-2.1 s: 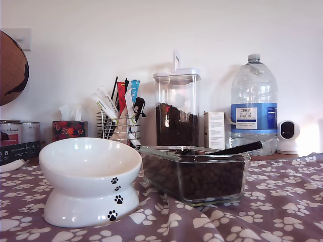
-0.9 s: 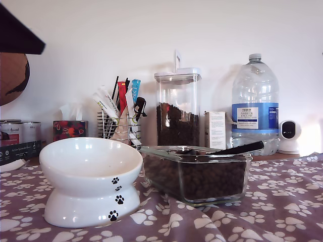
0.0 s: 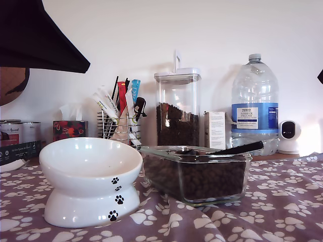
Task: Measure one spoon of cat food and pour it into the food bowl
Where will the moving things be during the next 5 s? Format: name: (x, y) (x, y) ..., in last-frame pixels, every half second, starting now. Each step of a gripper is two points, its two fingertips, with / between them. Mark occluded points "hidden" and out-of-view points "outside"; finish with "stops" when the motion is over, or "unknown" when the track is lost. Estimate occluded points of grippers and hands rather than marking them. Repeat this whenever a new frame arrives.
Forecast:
left gripper: (85, 72)/(90, 64) (84, 73)/(89, 65) (71, 78)/(76, 70) (48, 80)/(52, 72) (30, 79)/(35, 72) (27, 86)/(32, 79) (24, 90)/(30, 83) stops
right gripper: (317, 77)/(322, 83) (316, 76)/(320, 82) (300, 70)/(304, 76) (273, 62)/(278, 68) (239, 66)/(244, 72) (209, 88)/(217, 92) (212, 112)/(223, 115) (224, 134)/(236, 136) (223, 143)/(236, 145) (224, 156)/(235, 157) (228, 157)/(234, 158)

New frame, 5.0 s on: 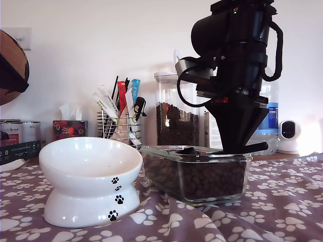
black measuring spoon: (219, 154) (212, 141) (187, 116) (216, 97) (200, 92) (203, 106) (206, 119) (208, 132) (206, 139) (209, 150) (222, 159)
right gripper: (228, 157)/(234, 158) (225, 142)/(230, 141) (206, 117)/(208, 113) (233, 92)/(235, 87) (218, 82)/(221, 77) (215, 97)/(219, 92) (213, 111)/(217, 107) (213, 127)/(216, 123) (210, 135)/(214, 131) (220, 144)/(224, 140) (238, 155)/(242, 151)

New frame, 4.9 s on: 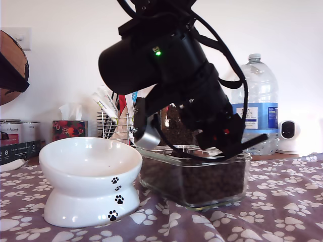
black measuring spoon: (216, 157) (240, 164) (241, 163) (243, 162) (241, 161) (240, 160) (240, 159) (241, 156) (237, 149) (234, 140) (228, 122)
glass dish of cat food: (194, 176) (213, 177) (214, 177) (216, 177) (220, 177) stops
spoonful of brown kibble: (185, 170) (202, 170) (203, 169) (205, 164) (205, 160) (205, 159) (206, 158) (207, 154) (204, 148) (202, 139) (196, 122)
left gripper: (24, 92)/(29, 85) (24, 91)/(29, 84) (24, 91)/(29, 84) (23, 93)/(29, 86) (24, 92)/(30, 85) (25, 92)/(30, 84) (25, 92)/(30, 84) (25, 92)/(31, 84) (27, 91)/(33, 83) (31, 92)/(37, 85) (40, 100)/(45, 93)
right gripper: (233, 153)/(236, 149) (256, 162)/(260, 159) (255, 162)/(259, 159) (256, 162)/(262, 160) (257, 163)/(263, 161) (255, 162)/(261, 161) (253, 161)/(259, 160) (255, 159)/(261, 158) (252, 154)/(259, 152) (249, 145)/(256, 144) (243, 126)/(249, 125)

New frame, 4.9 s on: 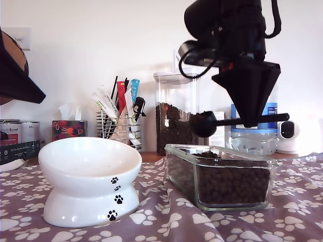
black measuring spoon: (233, 123) (207, 120) (179, 119) (153, 116) (151, 103) (149, 106) (145, 120) (142, 124) (138, 117) (135, 116) (140, 116)
spoonful of brown kibble: (201, 122) (175, 120) (148, 118) (127, 113) (127, 99) (122, 104) (114, 120) (109, 127) (106, 124) (104, 126) (110, 130)
left gripper: (40, 103)/(45, 96) (39, 88)/(44, 81) (28, 66)/(33, 58) (27, 67)/(32, 59) (16, 42)/(21, 34) (12, 33)/(17, 24) (11, 34)/(16, 25) (11, 36)/(16, 27) (10, 37)/(15, 28) (9, 38)/(14, 29) (8, 41)/(13, 32)
right gripper: (248, 127)/(254, 126) (223, 125)/(229, 125) (194, 125)/(201, 125) (167, 124)/(174, 123) (167, 110)/(173, 110) (166, 113)/(172, 112) (165, 127)/(170, 124) (164, 130)/(168, 126) (163, 120)/(166, 115) (160, 118)/(163, 111) (166, 116)/(168, 109)

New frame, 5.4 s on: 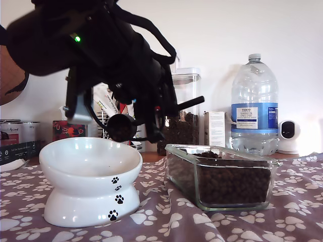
black measuring spoon: (148, 116) (143, 112) (138, 108) (135, 117) (132, 134) (129, 151) (142, 150) (131, 149) (114, 131) (95, 106) (88, 92)
spoonful of brown kibble: (120, 133) (115, 132) (110, 132) (104, 140) (99, 154) (94, 168) (106, 159) (99, 147) (96, 132) (85, 109) (77, 96)
right gripper: (174, 115)/(176, 107) (170, 108)/(172, 100) (166, 101)/(167, 93) (164, 109)/(165, 101) (163, 128)/(164, 120) (163, 147)/(164, 138) (170, 154)/(172, 147) (153, 159)/(159, 157) (127, 134)/(134, 137) (101, 103)/(109, 109) (93, 89)/(101, 95)

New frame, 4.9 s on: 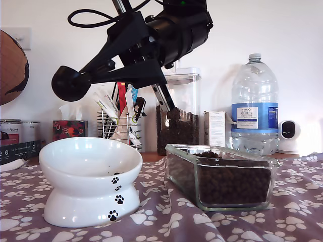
black measuring spoon: (78, 79) (128, 144) (131, 126) (136, 95) (116, 77) (117, 88) (114, 91) (114, 96) (113, 103) (125, 111) (156, 122)
spoonful of brown kibble: (70, 84) (105, 141) (102, 128) (108, 123) (92, 172) (110, 176) stops
right gripper: (81, 74)/(88, 81) (142, 152)/(150, 153) (154, 133)/(158, 129) (162, 95)/(163, 87) (146, 72)/(148, 62) (144, 71)/(144, 63) (142, 70)/(141, 63) (142, 85)/(143, 78) (143, 104)/(145, 98) (150, 119)/(155, 115) (168, 128)/(176, 128)

